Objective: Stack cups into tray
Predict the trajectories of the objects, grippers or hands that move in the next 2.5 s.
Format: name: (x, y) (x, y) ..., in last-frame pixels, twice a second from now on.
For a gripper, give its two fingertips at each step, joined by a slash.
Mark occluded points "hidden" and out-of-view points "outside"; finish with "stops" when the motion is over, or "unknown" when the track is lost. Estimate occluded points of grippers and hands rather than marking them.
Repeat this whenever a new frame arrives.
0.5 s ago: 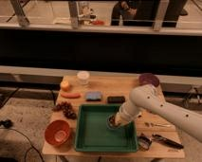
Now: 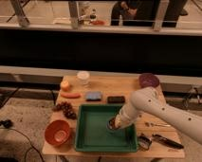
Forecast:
clear plastic cup: (114, 126) (114, 128) (114, 130) (115, 132) (115, 134) (116, 135)
robot's right gripper: (121, 127)/(114, 126) (122, 129)/(113, 128) (123, 131)/(113, 130) (124, 133)/(112, 132) (125, 136)/(111, 134) (126, 138)/(110, 136)

